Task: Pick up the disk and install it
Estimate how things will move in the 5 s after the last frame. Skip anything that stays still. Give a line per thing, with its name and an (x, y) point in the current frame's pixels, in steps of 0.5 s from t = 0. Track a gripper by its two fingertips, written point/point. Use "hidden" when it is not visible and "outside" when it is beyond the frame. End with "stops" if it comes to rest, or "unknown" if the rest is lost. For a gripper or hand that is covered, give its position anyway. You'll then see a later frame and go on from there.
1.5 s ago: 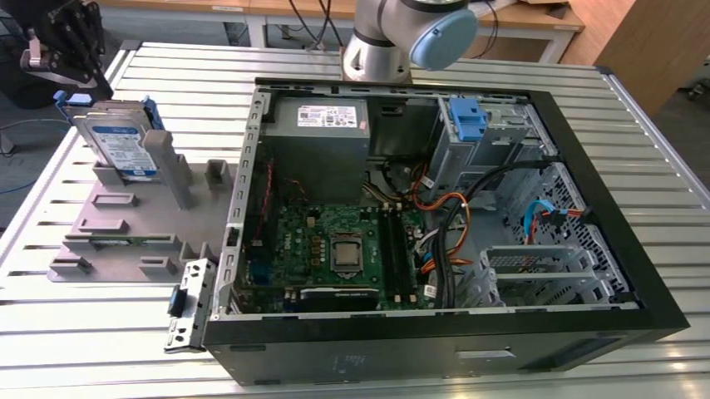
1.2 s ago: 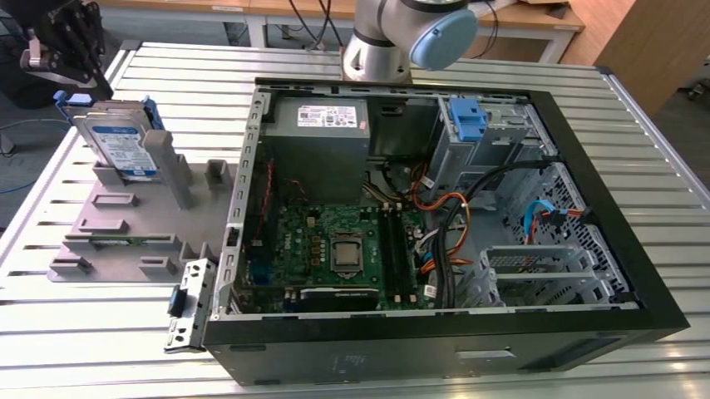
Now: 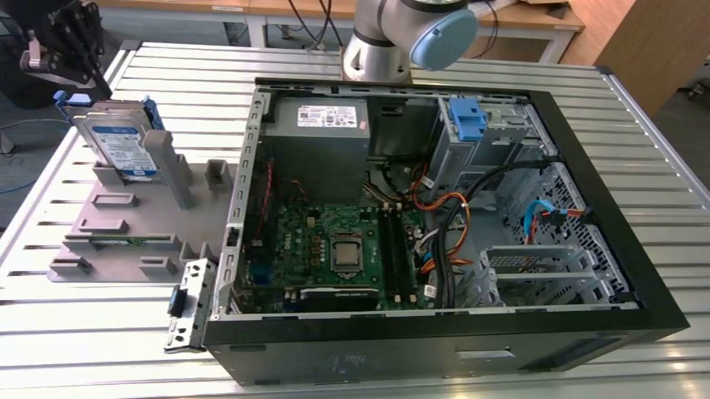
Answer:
gripper: (103, 103)/(103, 103) (103, 104)/(103, 104) (104, 104)/(103, 104) (104, 104)/(103, 104) (105, 103)/(103, 106) (107, 97)/(100, 112) (109, 91)/(96, 116) (110, 89)/(95, 118) (113, 94)/(98, 123) (115, 99)/(101, 128) (118, 105)/(105, 134)

